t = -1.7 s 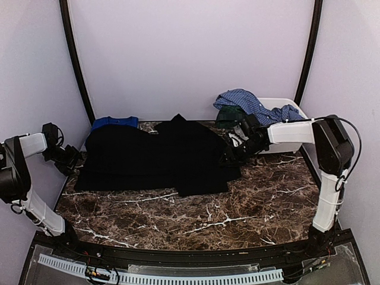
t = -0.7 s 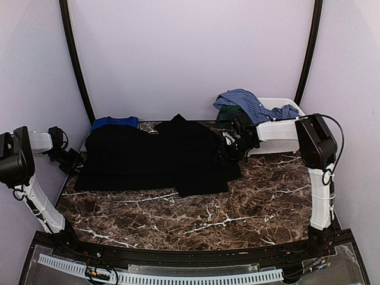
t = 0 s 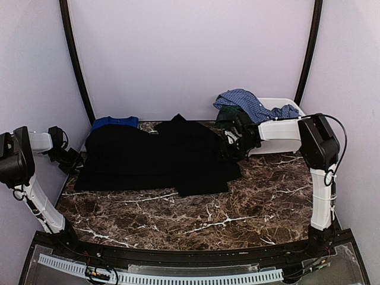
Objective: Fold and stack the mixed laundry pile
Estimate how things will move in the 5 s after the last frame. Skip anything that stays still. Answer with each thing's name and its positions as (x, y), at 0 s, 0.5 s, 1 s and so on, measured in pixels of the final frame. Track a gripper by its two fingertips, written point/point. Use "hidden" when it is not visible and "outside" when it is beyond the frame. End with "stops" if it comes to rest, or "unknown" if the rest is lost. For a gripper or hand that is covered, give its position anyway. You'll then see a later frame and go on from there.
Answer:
robot's left gripper: (78, 172)/(84, 164) (78, 172)/(83, 164) (77, 171)/(80, 165) (79, 169)/(80, 168) (76, 160)/(76, 160) (68, 171)/(68, 170) (70, 187)/(70, 186) (74, 178)/(74, 178) (78, 179)/(78, 179) (79, 178)/(80, 178) (80, 177)/(80, 177)
robot's right gripper: (217, 160)/(223, 161) (213, 163)/(218, 163) (216, 161)/(216, 161) (216, 160)/(216, 160) (219, 155)/(219, 155) (229, 156)/(230, 156) (228, 162)/(228, 162) (226, 157)/(226, 157) stops

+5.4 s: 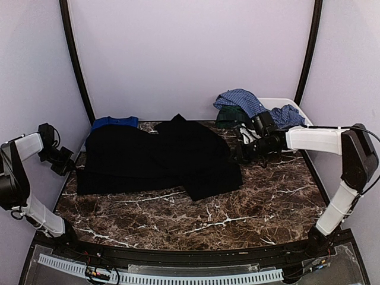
robot's left gripper: (75, 169)/(75, 168) (80, 176)/(80, 175) (80, 178)/(84, 170) (121, 145)/(132, 137) (176, 189)/(186, 187) (189, 193)/(196, 190) (196, 195)/(197, 195) (180, 160)/(180, 160) (171, 154)/(171, 153) (157, 154)/(166, 148) (159, 166)/(170, 165)
robot's right gripper: (229, 160)/(229, 160) (224, 156)/(224, 156) (217, 153)/(223, 154) (233, 149)/(240, 150) (232, 178)/(239, 178) (233, 179)/(236, 180) (235, 175)/(235, 175) (222, 146)/(222, 146) (213, 141)/(214, 141) (212, 137)/(220, 137) (231, 165)/(238, 164)

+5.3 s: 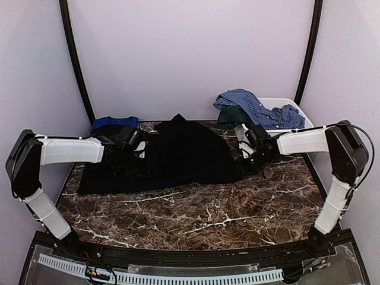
black T-shirt: (160, 157) (162, 157) (162, 157) (162, 157) (163, 158) (166, 165) (170, 170) stops
folded blue T-shirt: (113, 131) (113, 131) (113, 132) (113, 132) (113, 132) (117, 136) stops
robot's left gripper: (148, 174)/(160, 173) (109, 179)/(122, 172) (87, 194)/(97, 184) (85, 200)/(90, 194) (81, 196)/(81, 195) (77, 196)/(78, 195) (74, 204)/(79, 195) (77, 158)/(83, 147) (83, 125)/(91, 118) (93, 132)/(100, 127) (103, 134)/(111, 131)
robot's right gripper: (233, 174)/(240, 174) (243, 172)/(243, 172) (245, 172)/(245, 172) (244, 173)/(244, 173) (248, 172)/(248, 172) (255, 179)/(255, 179) (255, 190)/(262, 191) (242, 159)/(252, 160) (195, 119)/(202, 118) (196, 127)/(203, 125) (200, 132)/(207, 130)

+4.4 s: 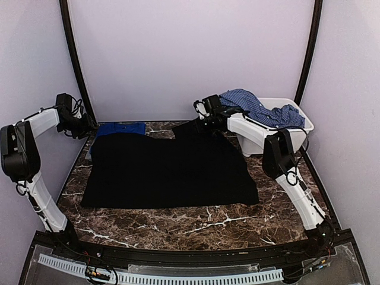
robot's left gripper: (92, 133)/(99, 128) (102, 134)/(110, 130) (97, 125)/(104, 124) (95, 130)/(101, 129) (98, 135)/(103, 135) (101, 137)/(102, 137) (99, 123)/(99, 123) (104, 135)/(105, 135) (116, 142)/(116, 142) (125, 177)/(126, 177) (127, 187)/(127, 187)
robot's right gripper: (194, 128)/(201, 126) (200, 133)/(207, 131) (202, 133)/(209, 132) (201, 135)/(208, 134) (202, 136)/(208, 135) (202, 136)/(208, 135) (203, 135)/(209, 135) (204, 124)/(210, 123) (203, 141)/(209, 139) (205, 164)/(210, 161) (212, 171)/(217, 169)

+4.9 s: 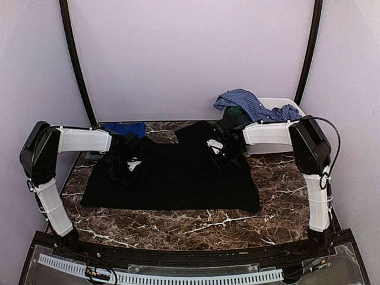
black T-shirt: (172, 173) (172, 173) (174, 176) (176, 180) (182, 188) (184, 190) (184, 192) (184, 192) (182, 195) stops
robot's left gripper: (127, 188)/(128, 189) (132, 173)/(132, 173) (128, 204)/(128, 204) (126, 221)/(126, 221) (122, 203)/(122, 203) (118, 206)/(118, 206) (106, 222)/(106, 222) (122, 204)/(122, 204) (114, 221)/(115, 221) (113, 189)/(122, 184) (124, 178)/(134, 175)
robot's right gripper: (212, 171)/(217, 169) (213, 163)/(220, 160) (217, 195)/(223, 192) (217, 212)/(224, 209) (229, 214)/(239, 212) (232, 212)/(242, 211) (235, 216)/(246, 214) (231, 209)/(243, 206) (232, 212)/(243, 209) (223, 170)/(235, 168) (222, 153)/(231, 151)

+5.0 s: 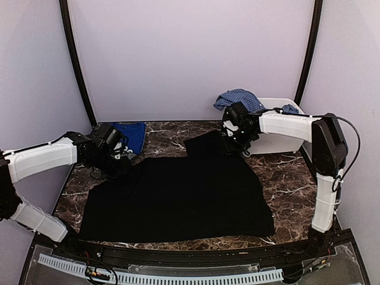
white laundry basket: (274, 127) (275, 122) (275, 119) stops
blue checked shirt: (261, 110) (263, 106) (265, 103) stops
dark green plaid garment: (236, 118) (237, 113) (239, 109) stops
robot's left gripper: (124, 178)/(134, 176) (128, 176)/(137, 174) (129, 177)/(139, 175) (129, 177)/(139, 175) (129, 176)/(138, 174) (127, 174)/(137, 173) (127, 172)/(133, 172) (123, 187)/(128, 189) (125, 195)/(131, 198) (122, 191)/(122, 191) (108, 179)/(108, 179)
robot's right gripper: (223, 152)/(233, 150) (234, 136)/(242, 136) (218, 131)/(225, 131) (216, 134)/(223, 133) (216, 138)/(224, 136) (219, 139)/(219, 139) (218, 123)/(218, 123) (218, 126)/(218, 126) (217, 126)/(217, 126) (218, 125)/(218, 125) (222, 134)/(222, 134)

